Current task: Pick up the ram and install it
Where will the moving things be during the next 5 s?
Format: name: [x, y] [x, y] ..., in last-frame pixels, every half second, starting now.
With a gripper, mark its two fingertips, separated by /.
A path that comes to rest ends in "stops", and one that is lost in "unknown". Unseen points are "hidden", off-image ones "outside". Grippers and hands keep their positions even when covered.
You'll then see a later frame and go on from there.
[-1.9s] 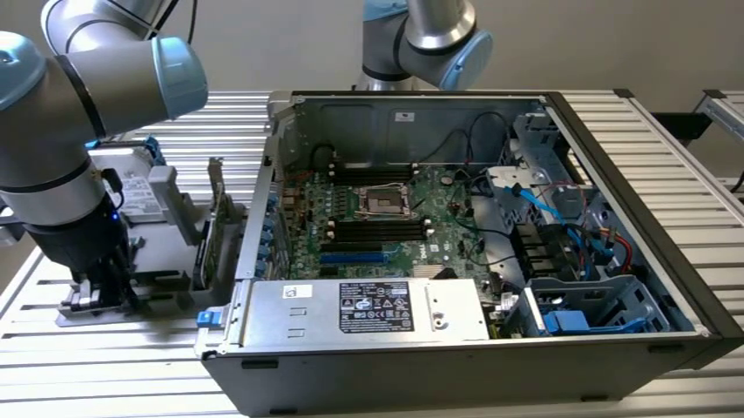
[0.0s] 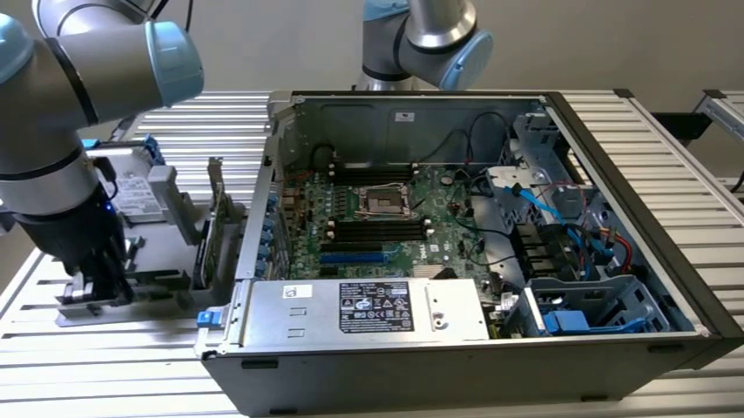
green RAM stick: [117, 297] [112, 293] [108, 289] [103, 284] [98, 280] [94, 275] [91, 271] [85, 262] [79, 253] [74, 243] [78, 230]
gripper: [122, 298]/[121, 302] [119, 295]/[118, 298] [116, 292]/[115, 295] [111, 285]/[110, 289] [106, 280]/[105, 284] [103, 276]/[101, 279] [99, 271]/[98, 275] [94, 265]/[93, 268] [89, 256]/[88, 260] [86, 244]/[84, 248] [86, 230]/[84, 233]

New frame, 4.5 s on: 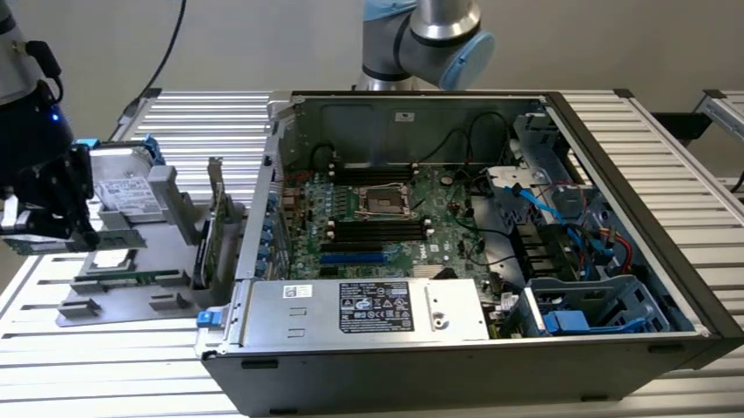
green RAM stick: [74, 243] [78, 230] [82, 217] [86, 204] [96, 195] [110, 189] [125, 184] [140, 179] [156, 174] [173, 171] [191, 167]
gripper: [86, 244]/[84, 248] [86, 230]/[84, 233] [88, 214]/[86, 218] [95, 204]/[93, 207] [108, 198]/[106, 201] [123, 192]/[121, 195] [138, 186]/[136, 189] [153, 181]/[151, 184] [168, 176]/[167, 180] [186, 173]/[185, 176] [202, 170]/[201, 173]

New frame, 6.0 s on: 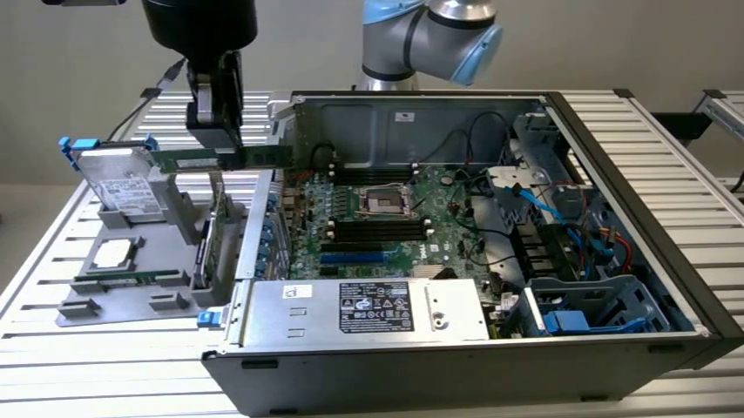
green RAM stick: [222, 159] [240, 156] [259, 152] [274, 151] [287, 150] [300, 150] [315, 149] [325, 150] [333, 153] [343, 155] [354, 158]
gripper: [234, 161]/[233, 164] [250, 157]/[250, 160] [269, 155]/[268, 158] [285, 153]/[285, 157] [298, 153]/[298, 156] [311, 151]/[311, 154] [323, 150]/[324, 153] [332, 152]/[333, 155] [339, 155]/[339, 158] [350, 158]/[350, 161] [360, 158]/[361, 161]

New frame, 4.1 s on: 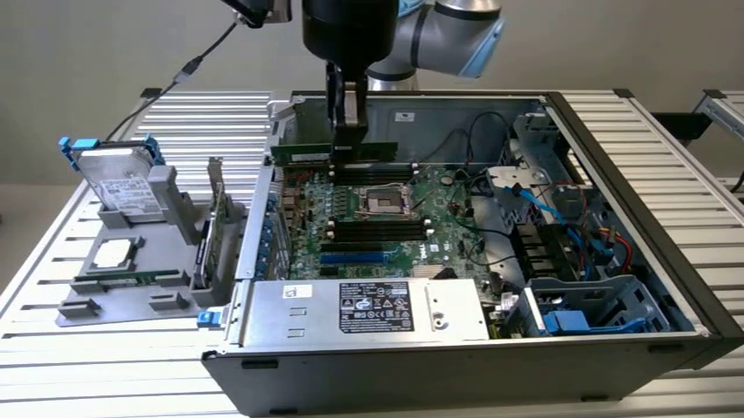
green RAM stick: [335, 153] [346, 156] [356, 158] [367, 161] [378, 164] [382, 169] stops
gripper: [341, 156]/[341, 159] [352, 158]/[352, 161] [362, 158]/[362, 160] [373, 159]/[374, 162] [383, 164]/[384, 167] [387, 169]/[387, 172] stops

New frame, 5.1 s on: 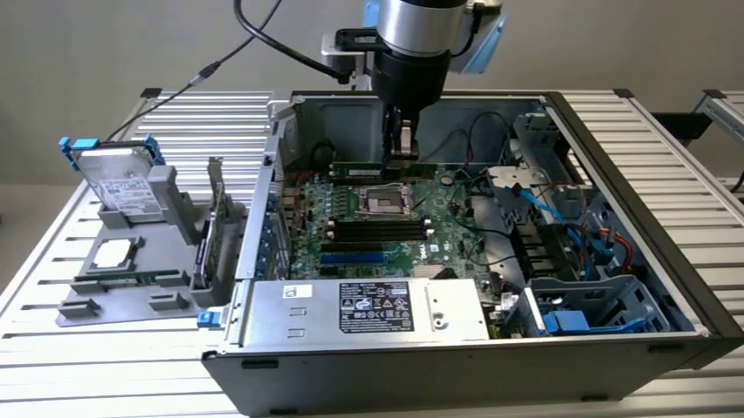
green RAM stick: [385, 172] [384, 175] [383, 179] [382, 182] [381, 186] [380, 190] [380, 195] [380, 199] [379, 203] [379, 208] [379, 211]
gripper: [389, 173]/[389, 175] [389, 173]/[389, 175] [387, 177]/[387, 180] [384, 183]/[385, 185] [384, 187]/[384, 190] [384, 190]/[384, 193] [384, 194]/[384, 197] [383, 199]/[384, 202] [383, 203]/[383, 206] [383, 208]/[383, 210] [383, 212]/[383, 215]

